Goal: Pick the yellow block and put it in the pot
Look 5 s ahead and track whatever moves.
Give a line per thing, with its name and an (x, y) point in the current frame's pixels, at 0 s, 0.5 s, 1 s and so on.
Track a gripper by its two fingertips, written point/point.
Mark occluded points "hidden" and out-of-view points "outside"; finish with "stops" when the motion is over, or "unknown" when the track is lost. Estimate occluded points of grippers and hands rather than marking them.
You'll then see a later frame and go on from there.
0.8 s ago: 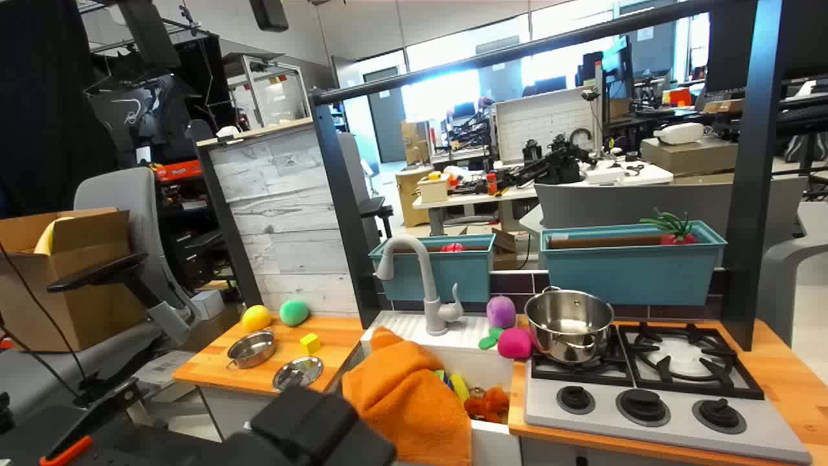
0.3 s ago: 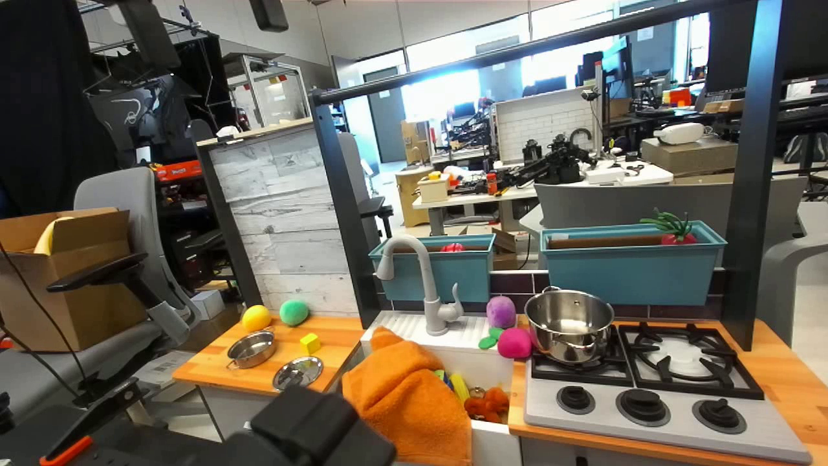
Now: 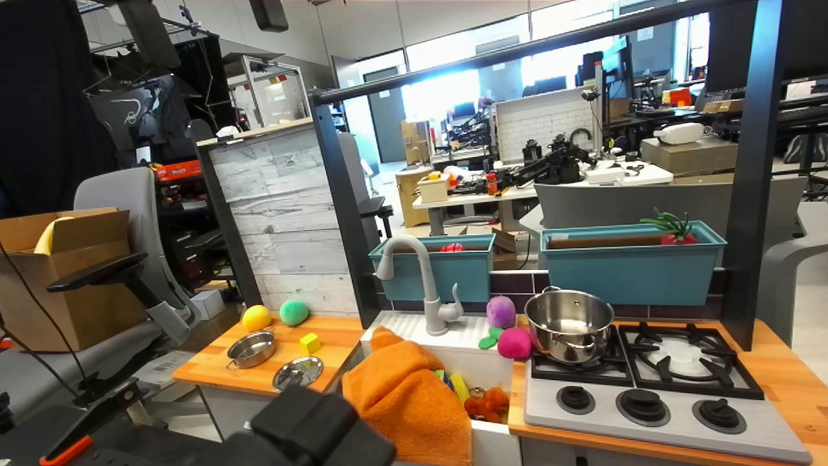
gripper: (272, 27)/(170, 64) (272, 27)/(170, 64) (260, 82)/(167, 112) (215, 181)/(145, 204) (241, 208)/(184, 220) (251, 238)/(203, 247) (265, 256)/(224, 264) (295, 267)/(256, 273) (307, 293)/(270, 298) (314, 316)/(279, 322) (329, 315)/(297, 322)

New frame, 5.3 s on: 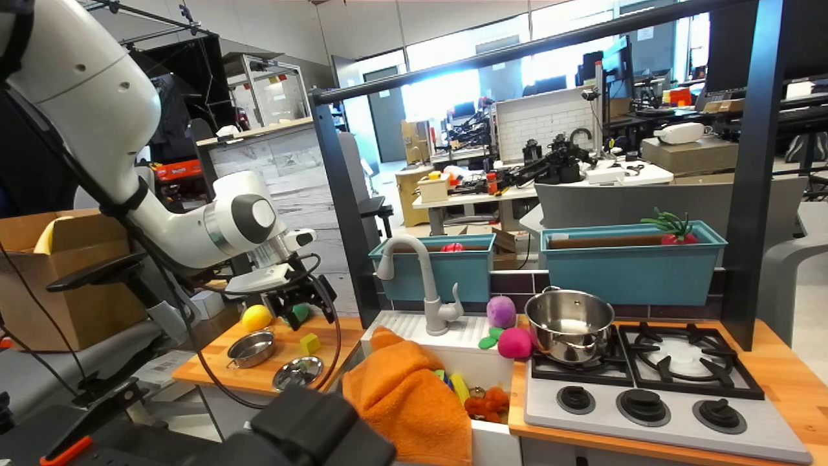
yellow block: (310, 343) (310, 343) (310, 343) (308, 343) (306, 345) (298, 340) (281, 323) (236, 323) (201, 323) (207, 304) (216, 291)
gripper: (332, 320)/(300, 327) (334, 331)/(302, 339) (329, 340)/(307, 345) (323, 341)/(311, 344) (321, 344)/(309, 347) (311, 339)/(299, 341) (303, 315)/(290, 317) (249, 322)/(236, 325) (221, 320)/(208, 324) (226, 299)/(213, 302) (239, 285)/(223, 291)

